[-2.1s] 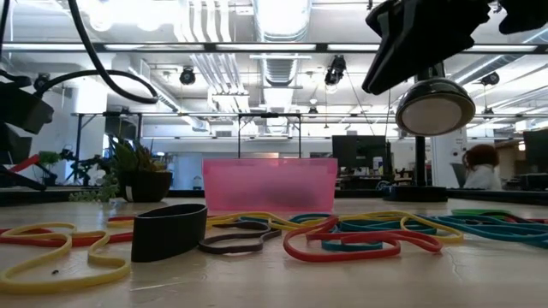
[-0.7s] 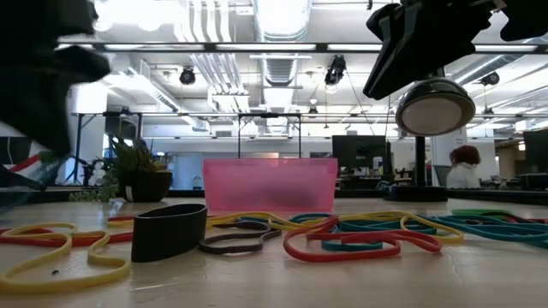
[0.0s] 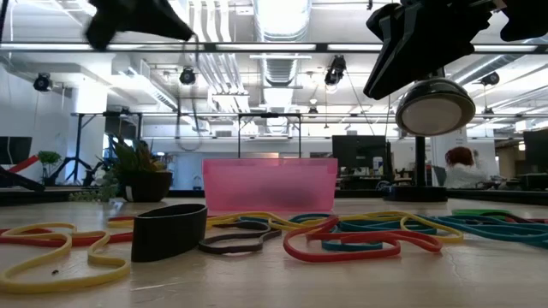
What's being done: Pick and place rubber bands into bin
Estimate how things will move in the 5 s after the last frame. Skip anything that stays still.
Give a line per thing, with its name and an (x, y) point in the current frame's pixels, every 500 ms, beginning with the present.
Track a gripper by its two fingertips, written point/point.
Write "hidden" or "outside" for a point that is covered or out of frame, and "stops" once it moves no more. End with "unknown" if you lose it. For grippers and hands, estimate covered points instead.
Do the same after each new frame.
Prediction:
teal rubber band: (189, 96) (239, 117) (264, 152) (268, 171) hidden hidden hidden hidden hidden hidden hidden
robot's left gripper: (191, 35)/(191, 35) (249, 64)/(249, 64) (262, 120)/(262, 120) (271, 144)/(272, 144) (262, 136)/(262, 142) (209, 107)/(206, 111) (170, 80)/(165, 82) (166, 91)/(161, 93) (166, 91)/(161, 93) (166, 91)/(161, 93) (164, 95)/(159, 97)
robot's right gripper: (373, 97)/(369, 96) (373, 97)/(368, 96) (374, 98)/(369, 97) (374, 99)/(369, 98) (401, 129)/(396, 128) (446, 177)/(441, 174) (465, 201)/(460, 197) (475, 211)/(470, 209) (475, 206)/(470, 204) (476, 205)/(471, 203) (474, 215)/(469, 213)

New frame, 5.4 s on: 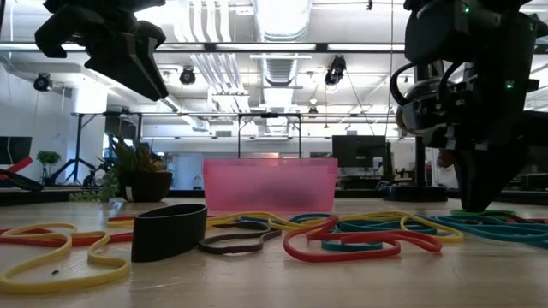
green rubber band: (482, 213) (481, 210) (422, 163) (346, 99) (301, 110) (294, 130) (291, 134) hidden hidden hidden hidden
robot's left gripper: (164, 95)/(159, 97) (164, 95)/(159, 97) (164, 95)/(159, 97) (164, 95)/(159, 97) (164, 95)/(159, 97) (165, 97)/(159, 99) (165, 110)/(159, 113) (161, 115)/(154, 118) (139, 125)/(129, 126) outside outside
robot's right gripper: (479, 218)/(476, 217) (474, 211)/(474, 211) (411, 151)/(411, 151) (337, 79)/(337, 79) (303, 97)/(303, 97) (295, 116)/(295, 116) (292, 118)/(293, 118) (287, 117)/(290, 118) (291, 123)/(293, 124) (314, 129)/(310, 131) (339, 116)/(332, 120)

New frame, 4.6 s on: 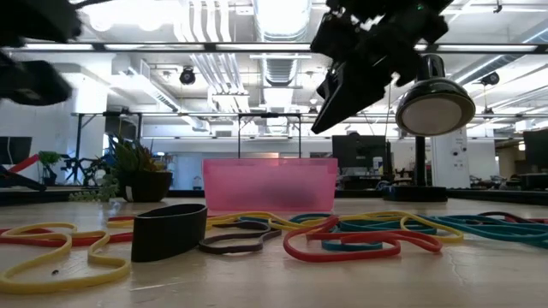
green rubber band: hidden hidden hidden hidden hidden hidden hidden (71, 156) (161, 107) (212, 112) (244, 126)
robot's left gripper: outside outside outside outside outside outside outside (95, 105)/(95, 105) (174, 70)/(174, 70) (206, 97)/(206, 97) (251, 114)/(251, 114)
robot's right gripper: (319, 128)/(315, 130) (344, 113)/(337, 117) (351, 109)/(344, 113) stops

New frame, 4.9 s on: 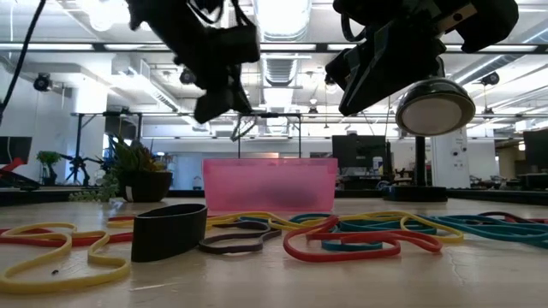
yellow rubber band: (401, 223) (401, 223) (401, 223) (401, 223) (401, 223) (401, 223) (401, 223) (401, 224) (397, 221) (389, 211) (385, 211)
teal rubber band: (377, 233) (377, 233) (377, 233) (377, 233) (377, 233) (377, 233) (377, 233) (377, 233) (377, 230) (377, 222) (381, 221)
robot's left gripper: (248, 110)/(248, 110) (259, 129)/(259, 129) (262, 131)/(262, 131) (260, 130)/(260, 134) (224, 118)/(221, 118) (198, 105)/(191, 104) (188, 93)/(181, 93) stops
robot's right gripper: (350, 109)/(345, 112) (350, 109)/(345, 112) (350, 109)/(344, 112) (350, 109)/(344, 112) (384, 148)/(379, 150) (381, 171)/(377, 172) (383, 197)/(377, 199) (379, 211)/(371, 212) (381, 220)/(376, 221) (380, 202)/(380, 202) (352, 117)/(352, 117)

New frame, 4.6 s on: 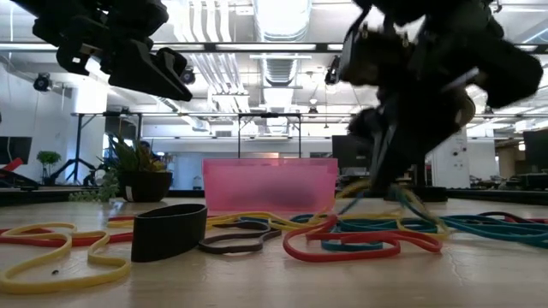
teal rubber band: (377, 221) (382, 221) (387, 221) (390, 221) (390, 220) stops
robot's right gripper: (375, 186)/(375, 186) (352, 114)/(352, 114) (387, 184)/(387, 184) (381, 182)/(376, 180) (356, 199)/(349, 196) (349, 218)/(344, 215) (391, 201)/(390, 198) (369, 177)/(368, 175) (360, 197)/(359, 195) (369, 217)/(367, 213) (365, 213)/(365, 213)

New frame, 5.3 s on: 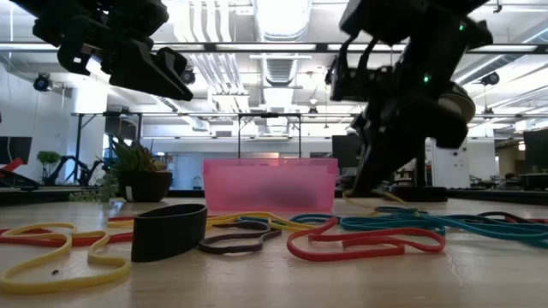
yellow rubber band: (378, 202) (351, 157) (324, 111) (296, 96) (286, 142) hidden hidden hidden hidden hidden hidden
wide black rubber band: (169, 232) (169, 232) (169, 232) (169, 232) (169, 232) (169, 232) (169, 232) (169, 232) (169, 232) (177, 224) (198, 207)
robot's left gripper: (189, 97)/(182, 96) (189, 97)/(182, 96) (189, 97)/(182, 96) (189, 97)/(182, 96) (189, 96)/(182, 96) (186, 143)/(178, 142) (170, 202)/(161, 204) (178, 167)/(163, 167) (168, 176)/(136, 182) (185, 219)/(159, 228) (192, 206)/(191, 206)
robot's right gripper: (357, 193)/(357, 193) (352, 99)/(352, 99) outside (285, 54)/(285, 54) (278, 122)/(280, 121) (298, 102)/(300, 104) (364, 45)/(354, 54) (427, 40)/(408, 50) (433, 53)/(418, 60) (430, 60)/(416, 66) (430, 64)/(418, 70)

